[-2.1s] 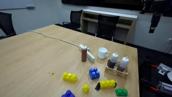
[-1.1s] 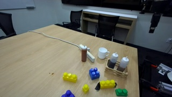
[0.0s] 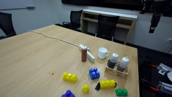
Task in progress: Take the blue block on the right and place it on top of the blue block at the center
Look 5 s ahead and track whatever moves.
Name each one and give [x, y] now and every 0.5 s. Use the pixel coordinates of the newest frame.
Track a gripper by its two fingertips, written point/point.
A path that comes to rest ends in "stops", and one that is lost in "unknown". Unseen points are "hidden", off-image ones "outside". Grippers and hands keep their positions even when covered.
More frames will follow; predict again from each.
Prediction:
gripper: [151, 29]/[151, 33] [150, 30]/[151, 35] [137, 36]/[138, 43] [136, 36]/[137, 43] [128, 45]/[131, 55] [124, 47]/[126, 58] [122, 49]/[125, 60] [113, 58]/[116, 71] [110, 62]/[112, 74] [108, 62]/[110, 74] [98, 65]/[101, 76]

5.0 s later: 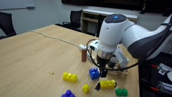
blue four-stud block: [94, 74] [94, 74] [94, 74] [94, 74] [94, 75] [93, 75] [90, 74] [87, 73] [83, 74] [80, 77] [77, 83]
gripper: [98, 65]/[101, 76] [92, 65]/[95, 75] [92, 65]/[96, 76] [94, 68]/[97, 78] [94, 70]/[97, 79] [93, 70]/[96, 77] [93, 64]/[95, 72] [92, 66]/[91, 75] [84, 70]/[81, 78] [83, 70]/[80, 79] [81, 78]/[76, 88]

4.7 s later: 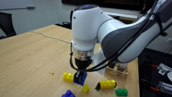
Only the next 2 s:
blue four-stud block: [80, 78] [74, 87] hidden hidden hidden
gripper: [83, 73]/[79, 82] [77, 80]/[72, 90] [71, 84]/[64, 95] [72, 88]/outside [71, 89]/outside

